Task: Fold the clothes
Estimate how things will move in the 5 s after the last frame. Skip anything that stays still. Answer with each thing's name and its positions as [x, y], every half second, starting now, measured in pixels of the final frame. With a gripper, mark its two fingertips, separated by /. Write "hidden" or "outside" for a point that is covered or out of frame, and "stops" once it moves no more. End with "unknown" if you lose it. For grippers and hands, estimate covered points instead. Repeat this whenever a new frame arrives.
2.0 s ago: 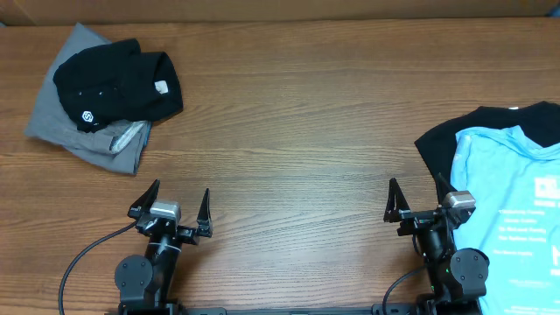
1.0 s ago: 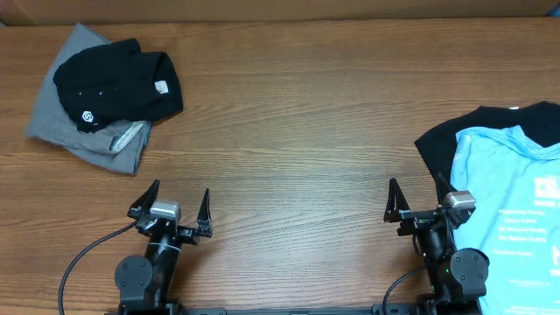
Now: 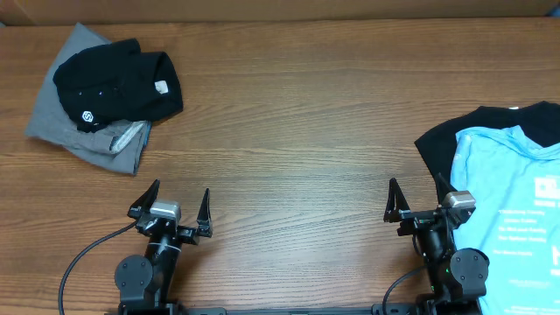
light blue printed T-shirt: [518, 224] [518, 224] [518, 224] [518, 224] [518, 224] [518, 224] [518, 224] [519, 224] [523, 223] [489, 194] [428, 192]
black T-shirt: [506, 191] [506, 191] [506, 191] [506, 191] [506, 191] [506, 191] [506, 191] [506, 191] [506, 191] [506, 188] [512, 175]
robot's left gripper: [159, 185]/[205, 192] [159, 185]/[205, 192] [159, 185]/[205, 192] [164, 182]/[210, 193] [138, 174]/[191, 182] [139, 144]/[189, 144] [168, 144]/[210, 142] [169, 144]/[211, 142] [166, 145]/[209, 143] [165, 154]/[208, 151] [103, 123]/[156, 115]
robot's right gripper: [393, 181]/[436, 176] [393, 181]/[436, 176] [391, 181]/[435, 176] [383, 185]/[423, 177] [383, 162]/[423, 162] [374, 105]/[416, 111] [451, 105]/[486, 132] [458, 141]/[475, 157] [468, 147]/[468, 147] [461, 49]/[461, 49] [234, 147]/[258, 135]

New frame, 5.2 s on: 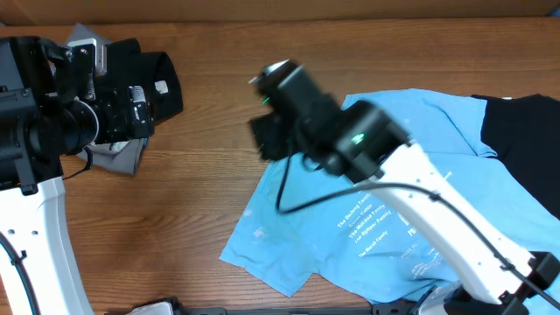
light blue printed T-shirt: [399, 201] [399, 201] [399, 201] [395, 202] [355, 191] [331, 184] [331, 184] [331, 184] [331, 184] [356, 177] [387, 168]
black T-shirt: [516, 166] [516, 166] [516, 166] [514, 166] [475, 153] [451, 144] [451, 144] [451, 144] [451, 144] [482, 147] [521, 150]
robot's left gripper: [101, 122]/[155, 114] [209, 109]/[253, 122] [267, 135]/[296, 145] [287, 152]/[288, 152] [200, 139]/[204, 139] [140, 123]/[185, 124] [165, 132]/[208, 129] [169, 132]/[211, 129] [171, 132]/[213, 129] [171, 133]/[213, 130] [184, 123]/[225, 120]
robot's right gripper: [261, 130]/[293, 118] [414, 47]/[460, 58] [422, 58]/[467, 71] [421, 62]/[467, 74] [422, 65]/[469, 77] [463, 59]/[504, 84] [513, 111]/[539, 141] [510, 116]/[535, 145] [511, 141]/[512, 143] outside outside

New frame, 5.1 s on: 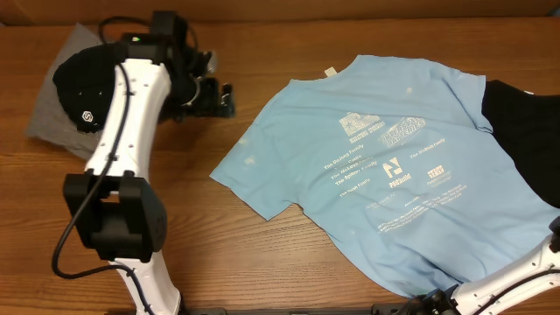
light blue printed T-shirt: [394, 166] [394, 166] [394, 166] [392, 167] [346, 167] [321, 170] [315, 171] [323, 171] [346, 171] [369, 171] [369, 171]
black T-shirt: [529, 151] [529, 151] [529, 151] [525, 149] [480, 143] [457, 142] [455, 142] [464, 144] [487, 151] [509, 157] [509, 157]
robot's left gripper: [195, 113]/[234, 113] [236, 113]/[273, 125] [244, 130]/[267, 137] [248, 141]/[248, 141] [168, 105]/[169, 105] [154, 104]/[155, 104] [153, 104]/[156, 104] [152, 104]/[156, 104] [180, 82]/[202, 83] [241, 89]/[269, 99] [230, 89]/[264, 101]
robot's right gripper: outside outside [554, 27]/outside [553, 29]/outside [557, 31]/outside [508, 68]/[521, 83] [447, 124]/[447, 125] [452, 146]/[452, 146] [529, 180]/[529, 180] [523, 177]/[523, 177] [520, 178]/[520, 178]

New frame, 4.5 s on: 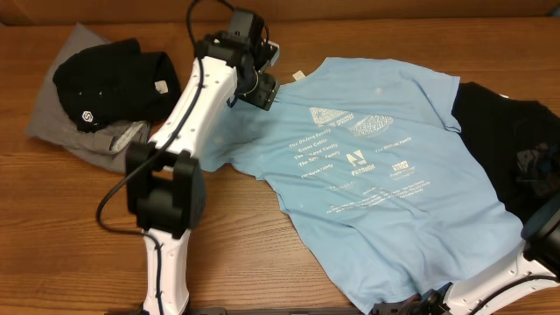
light blue printed T-shirt: [369, 171] [369, 171] [333, 171] [288, 169] [244, 168] [235, 168] [236, 169] [259, 174] stops
black T-shirt: [509, 157] [509, 157] [491, 157] [467, 157] [444, 157] [439, 157] [441, 159] [477, 194] [487, 203] [486, 213] [486, 224]
robot's left gripper: [241, 89]/[269, 99] [230, 89]/[264, 101] [234, 118]/[235, 118] [109, 96]/[109, 95] [63, 105]/[88, 100] [94, 95]/[127, 90] [100, 88]/[140, 84] [99, 88]/[142, 84] [102, 88]/[146, 84] stops
robot's right gripper: [523, 177]/[523, 177] [520, 178]/[520, 178] [520, 178]/[520, 178] [530, 179]/[530, 179] [518, 165]/[521, 172] [466, 133]/[469, 137] [435, 195]/[438, 200] [551, 243]/[550, 250] [516, 153]/[518, 163] [419, 137]/[431, 147] [489, 160]/[499, 173]

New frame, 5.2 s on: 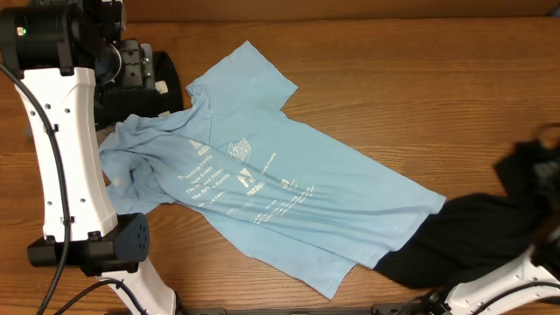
light blue printed T-shirt: [263, 176] [263, 176] [263, 176] [263, 176] [263, 176] [263, 176] [263, 176] [262, 176] [262, 175] [261, 175] [298, 160]
black T-shirt: [486, 229] [486, 229] [486, 229] [510, 236] [518, 239] [522, 239] [535, 235] stops
robot's left gripper: [103, 88]/[148, 83] [102, 88]/[149, 83] [101, 86]/[150, 81] [99, 85]/[152, 80] [99, 85]/[152, 80] [98, 85]/[154, 80] [97, 84]/[153, 79] [104, 86]/[159, 80] [114, 86]/[168, 80] stops
robot's right gripper: [543, 187]/[550, 203] [547, 146]/[550, 165] [465, 200]/[474, 218] [526, 244]/[527, 265] outside [460, 218]/[469, 242] [548, 243]/[546, 267] [547, 138]/[550, 167] [431, 167]/[457, 187] [420, 196]/[439, 211] [456, 131]/[456, 131]

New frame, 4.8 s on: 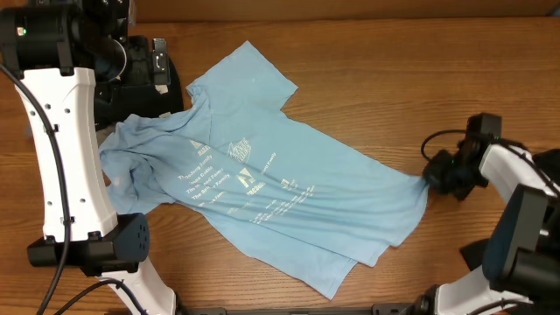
light blue printed T-shirt: [261, 175] [353, 137] [371, 130] [369, 132] [367, 133] [359, 133] [339, 137] [308, 144] [324, 156] [331, 161] [331, 161]
robot's left gripper: [114, 84]/[167, 78] [117, 82]/[170, 76] [154, 89]/[201, 90] [208, 140]/[245, 145] [224, 145]/[225, 145] [197, 155]/[197, 155] [172, 152]/[172, 152] [150, 147]/[150, 147] [146, 147]/[153, 145] [200, 97]/[204, 97] [227, 114]/[227, 114]
robot's right gripper: [429, 183]/[429, 183] [545, 22]/outside [486, 77]/[513, 111] [446, 103]/[474, 134] [416, 121]/[447, 147] [406, 148]/[435, 172] [408, 171]/[439, 197] [428, 207]/[447, 229] [470, 242]/[470, 242] [481, 219]/[487, 232] [478, 169]/[489, 191]

